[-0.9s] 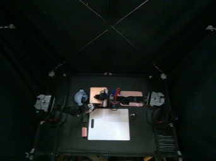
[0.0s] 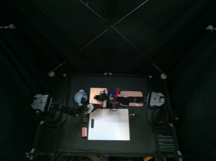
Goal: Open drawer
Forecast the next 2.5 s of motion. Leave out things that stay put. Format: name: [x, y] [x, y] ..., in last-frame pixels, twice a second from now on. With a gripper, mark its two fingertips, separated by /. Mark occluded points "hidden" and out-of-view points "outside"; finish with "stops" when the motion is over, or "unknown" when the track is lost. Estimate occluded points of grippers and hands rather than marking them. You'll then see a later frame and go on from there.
wooden drawer with red front: [98, 101] [98, 103] [98, 106] [98, 108] stops
left gripper: [99, 107]/[99, 108] [99, 109]/[99, 110] [99, 112]/[99, 113] [99, 114]/[99, 116] stops

